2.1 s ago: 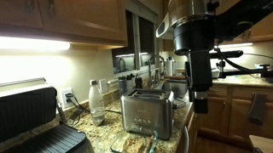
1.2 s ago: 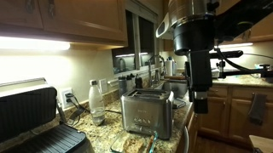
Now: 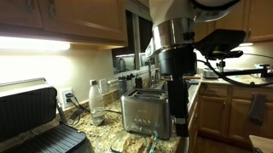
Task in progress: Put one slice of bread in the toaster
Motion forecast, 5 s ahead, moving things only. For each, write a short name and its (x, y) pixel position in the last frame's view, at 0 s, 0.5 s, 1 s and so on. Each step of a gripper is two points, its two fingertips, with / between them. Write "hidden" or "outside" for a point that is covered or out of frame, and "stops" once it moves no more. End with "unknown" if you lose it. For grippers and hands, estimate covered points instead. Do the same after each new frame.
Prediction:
gripper: (184, 118)/(183, 135) (178, 125)/(170, 142) (170, 138)/outside (165, 140)/outside (162, 133)/(140, 142) (166, 137)/(143, 147) (166, 138)/(143, 148) (163, 136)/(140, 144) (163, 139)/(140, 146) stops

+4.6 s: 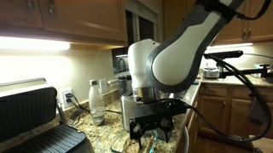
gripper: (165, 141)/(142, 147) (161, 139)/(138, 144) (151, 135)/(129, 138) (148, 137)/(126, 140) (146, 133)/(124, 136) (151, 137)/(128, 139) (157, 139)/(133, 142) (162, 142)/(138, 145) (161, 143)/(139, 146) (159, 145)/(142, 147) (161, 145)/(140, 147)

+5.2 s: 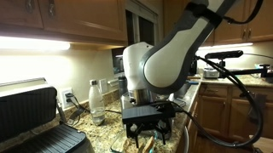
slice of bread: (148, 146) (148, 146) (148, 146) (146, 143) (144, 140) (140, 135) (135, 126) (130, 119) (132, 108) (139, 98) (152, 85)
gripper: (163, 143)/(139, 146) (163, 142)/(140, 145) (157, 145)/(143, 147) (151, 146)/(146, 146) (149, 145)/(145, 146) (143, 139)/(140, 140) (137, 132)/(134, 133) (133, 124)/(130, 125) (137, 112)/(133, 113) (149, 98)/(146, 99) (168, 80)/(166, 81)

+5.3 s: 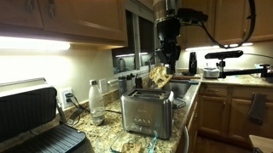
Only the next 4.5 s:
slice of bread: (160, 76) (156, 79) (151, 81) (151, 82) (152, 83) (150, 84) (150, 85) (151, 86) (150, 92) (150, 102)
gripper: (172, 73)/(170, 74) (164, 73)/(163, 73) (158, 77)/(157, 77) (160, 79)/(159, 80) (161, 78)/(160, 79) (159, 80)/(158, 81) (159, 81)/(158, 82) (159, 81)/(158, 82) (159, 82)/(158, 83) (160, 80)/(156, 84)

